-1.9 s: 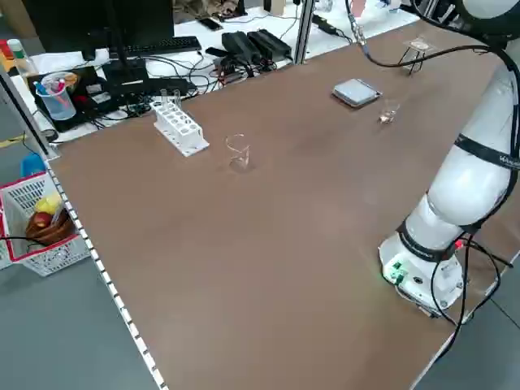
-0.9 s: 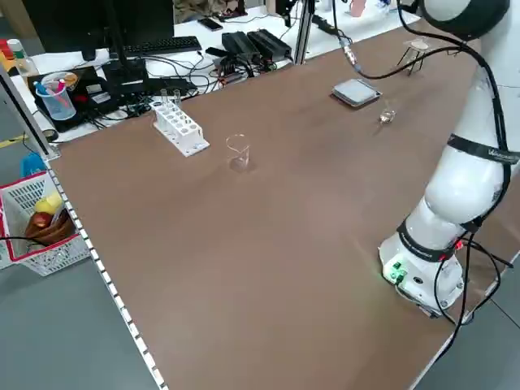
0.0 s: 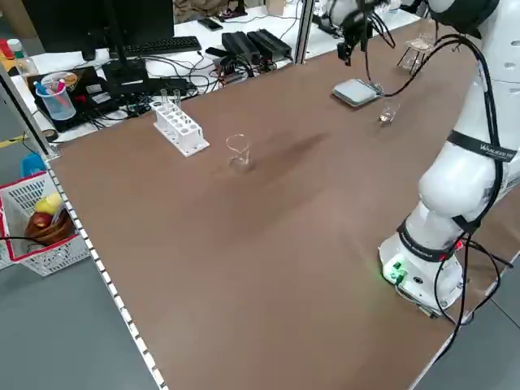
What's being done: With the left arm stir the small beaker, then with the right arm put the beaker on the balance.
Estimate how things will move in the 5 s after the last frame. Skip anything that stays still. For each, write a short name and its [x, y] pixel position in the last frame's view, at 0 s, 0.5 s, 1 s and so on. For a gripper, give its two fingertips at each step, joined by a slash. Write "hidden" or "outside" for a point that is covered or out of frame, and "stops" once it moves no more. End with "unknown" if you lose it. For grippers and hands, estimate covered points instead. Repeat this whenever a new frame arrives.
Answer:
left gripper: [349, 65]/[365, 51] [368, 85]/[382, 72] [379, 97]/[392, 84] [384, 105]/[397, 90] [385, 105]/[398, 90] [386, 104]/[399, 91] [388, 104]/[401, 91] [389, 102]/[398, 92] [390, 99]/[396, 93] [390, 97]/[395, 92] [390, 94]/[393, 91]

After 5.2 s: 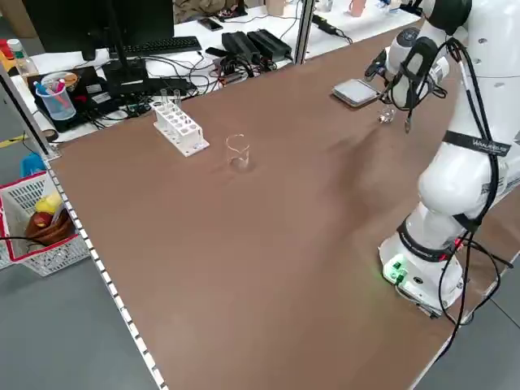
glass stirring rod: [388, 104] [388, 102] [388, 99] [390, 97] [392, 95] [392, 94] [392, 92] [394, 90] [396, 89] [395, 93] [394, 98]
left gripper: [390, 93]/[392, 91] [390, 89]/[392, 87] [390, 85]/[392, 83] [393, 83]/[395, 80] [396, 80]/[398, 78] [395, 78]/[398, 75] [395, 75]/[398, 73] [397, 72]/[400, 70] [398, 70]/[402, 69] [400, 77]/[403, 75] [401, 83]/[403, 81]

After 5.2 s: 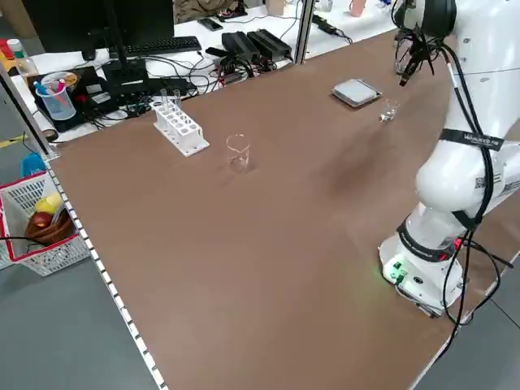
glass stirring rod: [394, 100] [393, 101] [393, 101] [392, 102] [391, 103] [391, 103] [392, 103] [393, 102] [394, 99] [395, 96] [389, 85]
left gripper: [401, 85]/[404, 84] [401, 86]/[403, 84] [400, 87]/[402, 85] [399, 87]/[402, 86] [399, 88]/[401, 86] [398, 89]/[401, 87] [399, 88]/[401, 86] [400, 87]/[402, 86] [401, 84]/[404, 83] [403, 81]/[405, 80] [395, 69]/[398, 68]

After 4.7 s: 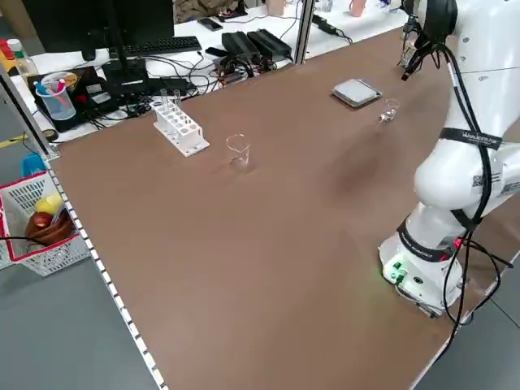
glass stirring rod: [396, 95] [385, 79] [358, 77] [306, 96] [254, 115] [234, 126] [235, 130] [235, 136] [235, 143] [234, 149] [234, 149]
left gripper: [403, 80]/[405, 79] [390, 62]/[393, 62] [361, 60]/[364, 59] [305, 78]/[309, 77] [250, 97]/[254, 96] [228, 107]/[232, 106] [229, 112]/[233, 110] [228, 118]/[233, 115] [224, 128]/[232, 122] [221, 127]/[232, 118] [221, 85]/[237, 75]

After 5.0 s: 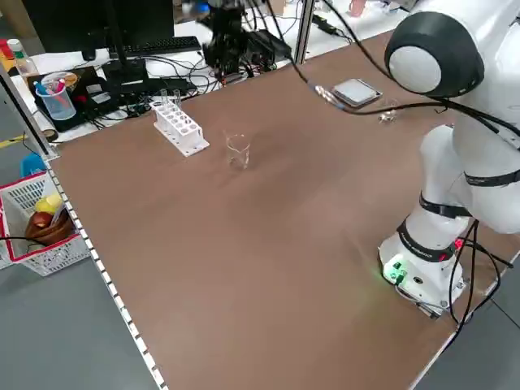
left gripper: [221, 85]/[237, 75] [231, 69]/[251, 59] [242, 53]/[264, 43] [252, 38]/[276, 29] [261, 29]/[285, 22] [272, 23]/[295, 16] [283, 19]/[306, 12] [288, 16]/[311, 9] [291, 13]/[314, 6] [296, 10]/[318, 3] [295, 6]/[318, 1]
right gripper: outside outside outside [401, 99]/[417, 108] [397, 100]/[412, 110] [394, 102]/[409, 113] [392, 104]/[406, 115] [389, 103]/[404, 115] [386, 102]/[401, 113] [383, 102]/[396, 112] [381, 98]/[392, 108]

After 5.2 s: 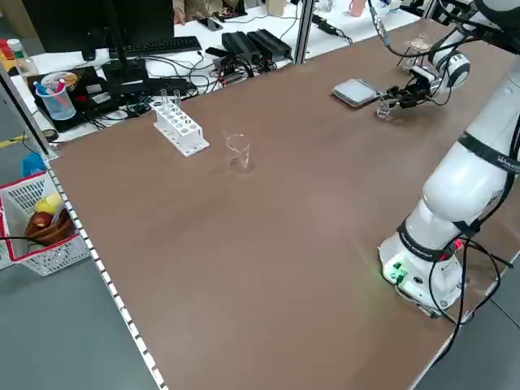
small glass beaker: [385, 106] [379, 95] [373, 83] [368, 79] [365, 82] stops
right gripper: [379, 97]/[391, 106] [374, 85]/[384, 94] [368, 74]/[378, 82] [364, 71]/[373, 79] [360, 73]/[370, 81] [358, 74]/[369, 84] [360, 72]/[372, 84] [363, 72]/[375, 84] [370, 62]/[383, 73] [377, 52]/[390, 62] [381, 46]/[394, 55]

